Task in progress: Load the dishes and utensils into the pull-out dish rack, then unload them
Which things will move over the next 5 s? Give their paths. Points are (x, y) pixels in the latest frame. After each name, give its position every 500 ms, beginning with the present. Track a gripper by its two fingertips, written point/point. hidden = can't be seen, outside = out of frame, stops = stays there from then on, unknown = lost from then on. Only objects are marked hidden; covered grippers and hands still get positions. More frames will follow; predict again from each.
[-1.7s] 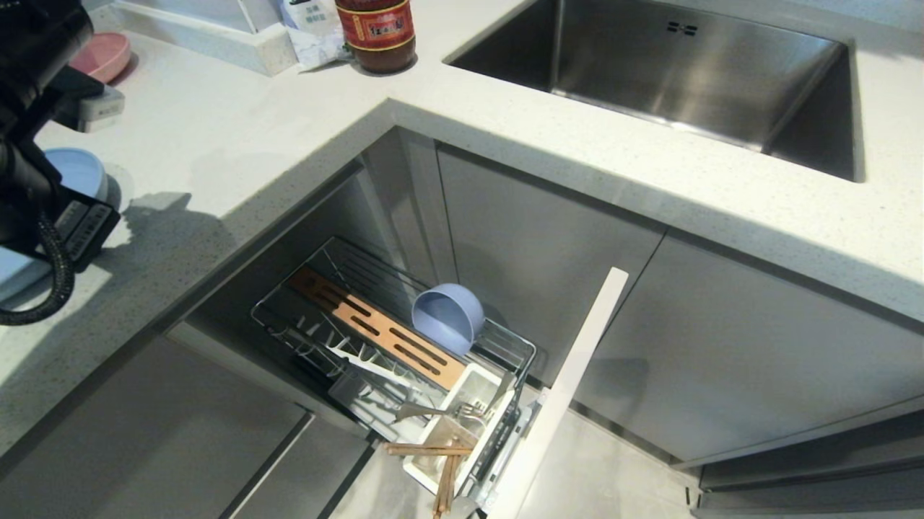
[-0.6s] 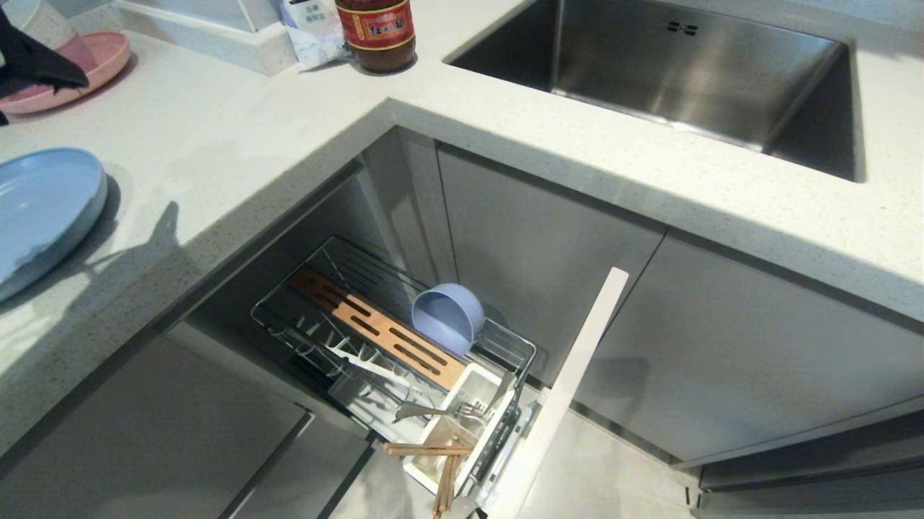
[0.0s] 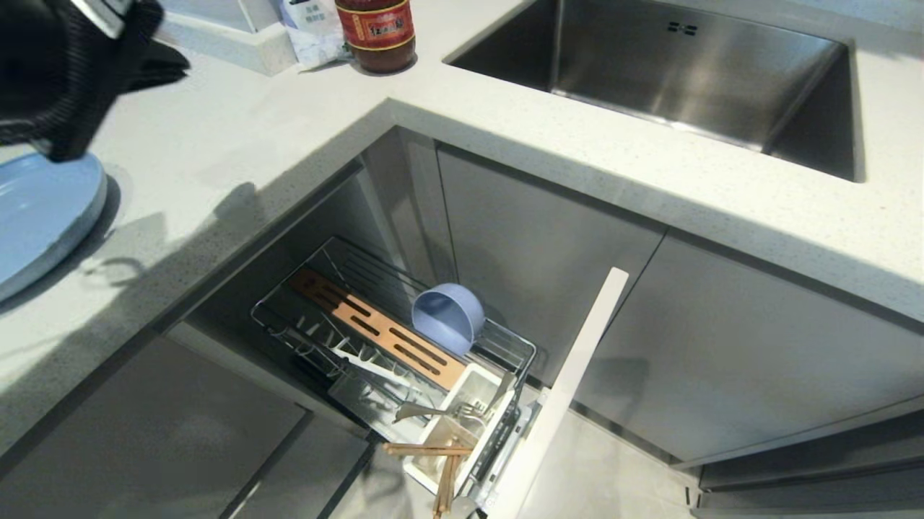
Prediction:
blue bowl: (448, 317) (448, 317) (448, 317) (448, 317) (448, 317) (448, 317) (448, 318) (449, 319) (448, 318) (442, 309) (435, 297)
robot's left gripper: (166, 46)/(167, 45) (346, 173)/(347, 172) (415, 244)/(416, 243) (429, 276)/(430, 275) (430, 306)/(464, 287) (433, 311)/(483, 282) (439, 303)/(493, 273) (440, 307)/(495, 278) (463, 295)/(475, 289) (468, 292)/(471, 291) (461, 265)/(462, 264)

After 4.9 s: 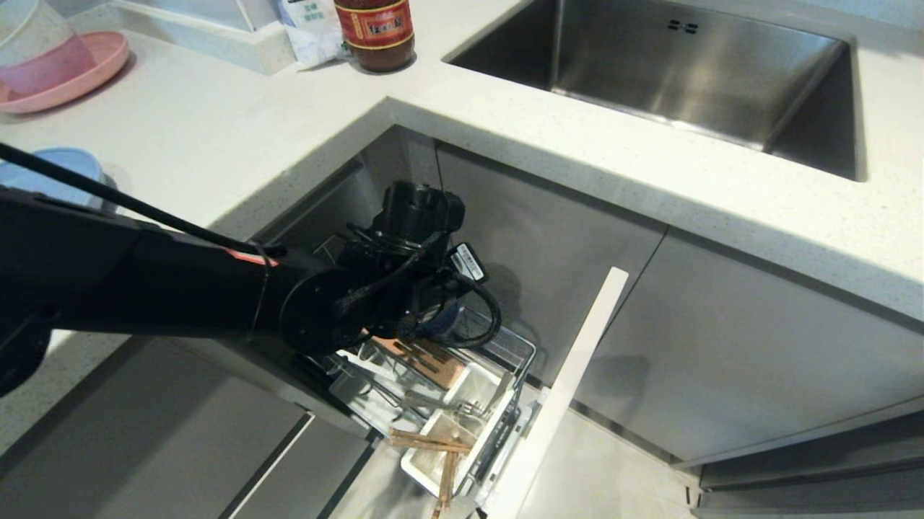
blue bowl: (437, 301) (420, 270) (403, 238) (253, 131) (95, 65) hidden hidden hidden hidden hidden hidden
robot's left gripper: (462, 269)/(463, 268) (462, 246)/(463, 246) (440, 186)/(441, 185) (263, 29)/(264, 27) outside outside outside outside outside outside outside

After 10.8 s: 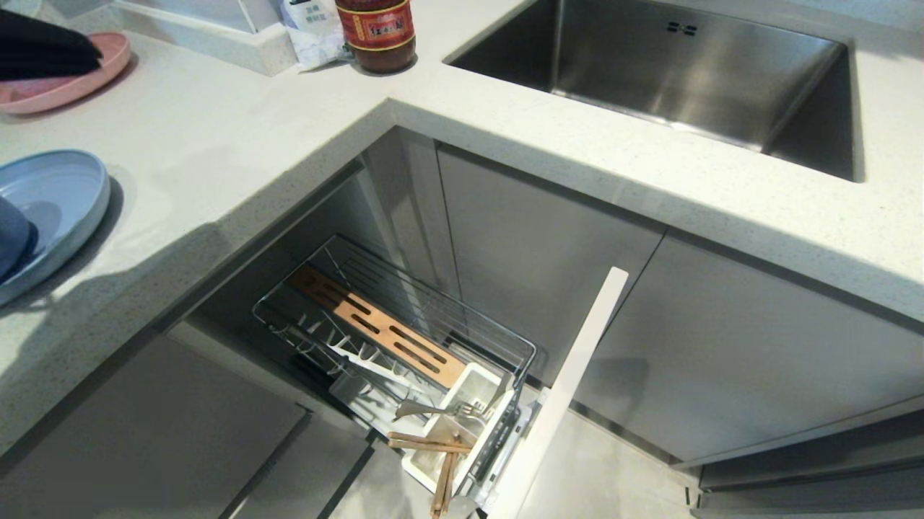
robot's left gripper: (82, 35)/(83, 33) (290, 240)/(292, 239) (354, 350)/(355, 350) (369, 392)/(371, 392) (393, 404)/(395, 404) (393, 411)/(395, 411) (382, 408)/(408, 411) (374, 400)/(440, 407) (380, 410)/(457, 417) (382, 406)/(462, 410) (384, 403)/(465, 407)

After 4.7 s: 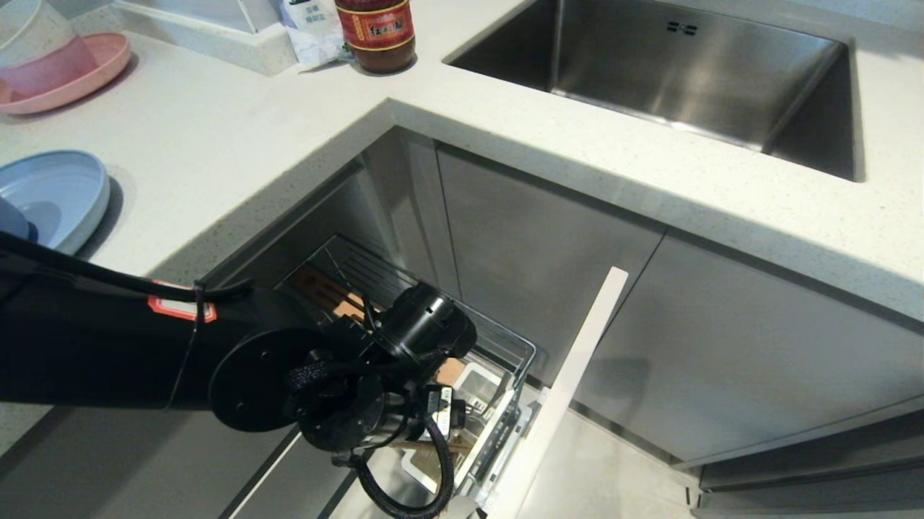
metal fork: (440, 411) (440, 411) (440, 411) (438, 408) hidden (429, 393) (420, 381) (401, 356) (355, 272) (255, 134) (185, 49)
pull-out wire dish rack: (416, 362) (416, 362) (416, 362) (409, 358) (391, 347) stops
robot's left gripper: (383, 405)/(464, 409) (383, 400)/(465, 402) (396, 403)/(451, 405) (421, 403)/(427, 403) (421, 403)/(425, 404) (425, 393)/(429, 393) (417, 380)/(421, 380) (386, 367)/(390, 367) (328, 278)/(333, 277) (194, 111)/(197, 106) outside

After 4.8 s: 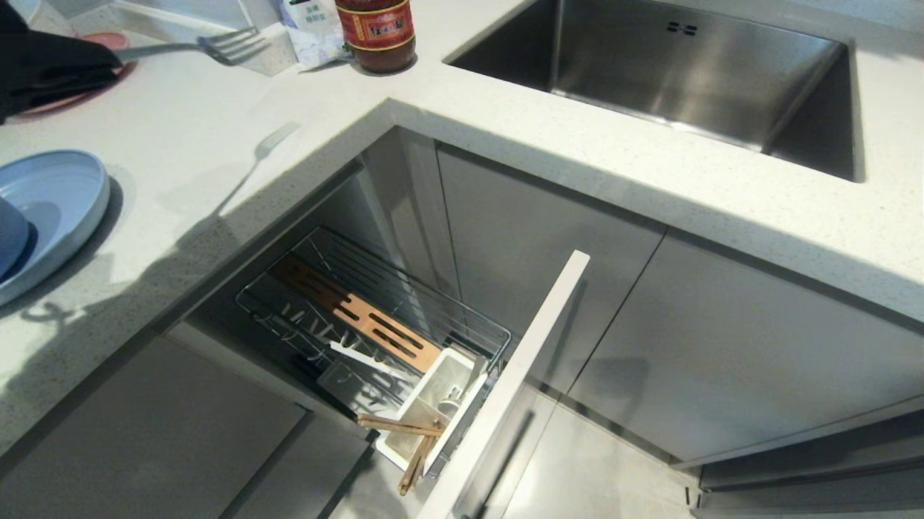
blue bowl: (0, 238) (0, 238) (0, 238) (0, 238) (0, 238) (0, 237) (2, 232) (4, 230) (8, 225) stops
robot's left gripper: (83, 45)/(87, 39) outside outside outside outside outside outside outside outside outside outside

